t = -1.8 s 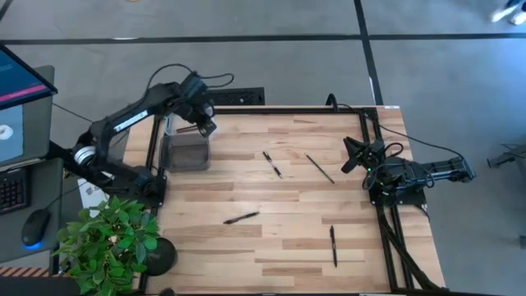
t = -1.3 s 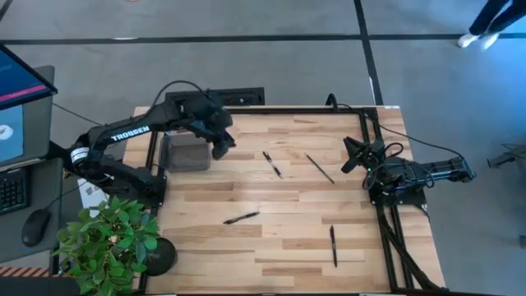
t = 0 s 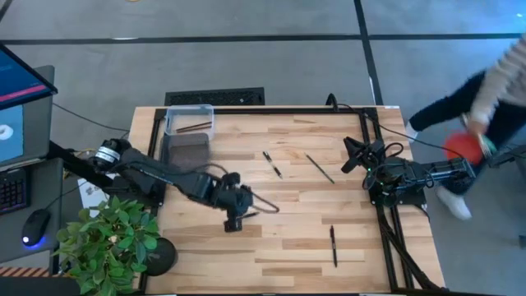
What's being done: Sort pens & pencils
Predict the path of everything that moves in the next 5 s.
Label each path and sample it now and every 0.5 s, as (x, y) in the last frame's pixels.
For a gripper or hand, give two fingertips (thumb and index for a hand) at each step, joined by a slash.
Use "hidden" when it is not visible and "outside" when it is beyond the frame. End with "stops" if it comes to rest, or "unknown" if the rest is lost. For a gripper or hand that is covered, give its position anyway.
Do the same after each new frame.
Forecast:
human hand: (468, 133)/(476, 140) (488, 212)/(493, 221) outside outside outside outside outside outside outside outside outside
robot's left gripper: (246, 204)/(246, 209) (244, 222)/(245, 227) (243, 223)/(244, 233) (239, 218)/(243, 230) (232, 219)/(236, 230) (234, 214)/(237, 226) (231, 214)/(236, 225) (232, 216)/(234, 220) (234, 216)/(234, 218) (235, 207)/(236, 208) (216, 179)/(216, 179)

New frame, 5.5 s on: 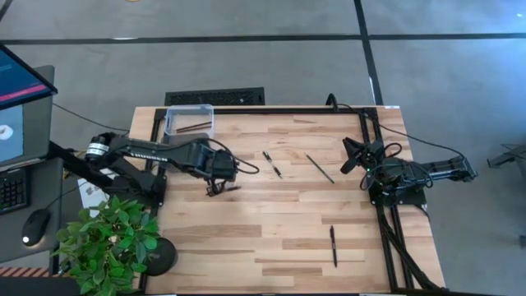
robot's left gripper: (214, 168)/(214, 168) (214, 167)/(215, 172) (221, 172)/(223, 178) (211, 183)/(213, 188) (215, 188)/(216, 194) (217, 182)/(218, 188) (216, 184)/(217, 190) (216, 183)/(218, 192) (216, 183)/(218, 191) (214, 185)/(217, 194) (213, 187)/(215, 195)

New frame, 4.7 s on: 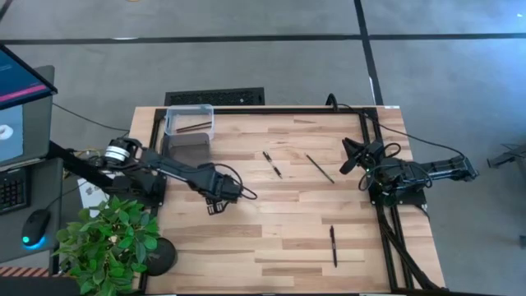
robot's left gripper: (213, 185)/(215, 193) (214, 186)/(215, 195) (214, 191)/(215, 197) (214, 190)/(215, 196) (214, 192)/(215, 194) (215, 192)/(215, 193) (215, 192)/(215, 193) (222, 188)/(222, 189) (213, 176)/(213, 177) (181, 160)/(182, 160) (176, 163)/(176, 164)

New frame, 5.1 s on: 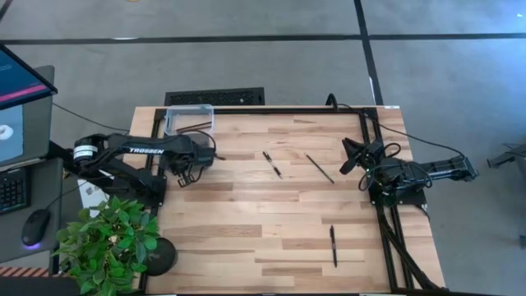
robot's left gripper: (175, 165)/(175, 166) (173, 166)/(174, 167) (173, 165)/(174, 167) (172, 165)/(174, 168) (177, 159)/(179, 164) (222, 150)/(224, 158) (246, 152)/(247, 161) (268, 148)/(266, 163) (276, 153)/(272, 167) (274, 154)/(270, 168) (267, 153)/(264, 165)

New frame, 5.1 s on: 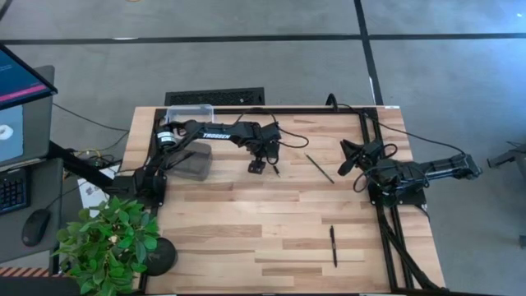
black and silver pen: (271, 164) (269, 168) (267, 176) (265, 183) (266, 185) stops
robot's left gripper: (268, 152)/(265, 165) (262, 160)/(259, 173) (258, 167)/(255, 181) (256, 177)/(252, 190) (255, 180)/(252, 194) (257, 178)/(254, 192) (260, 177)/(255, 190) stops

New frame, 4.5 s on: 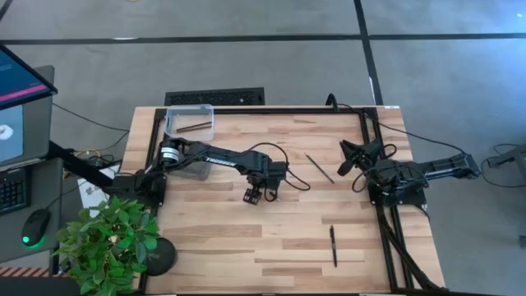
robot's left gripper: (262, 179)/(258, 192) (263, 180)/(258, 193) (262, 182)/(257, 194) (259, 183)/(257, 191) (259, 184)/(257, 189) (259, 185)/(258, 187) (256, 179)/(255, 181) (235, 167)/(235, 168) (215, 155)/(215, 156) (184, 162)/(184, 163) (184, 166)/(184, 168)

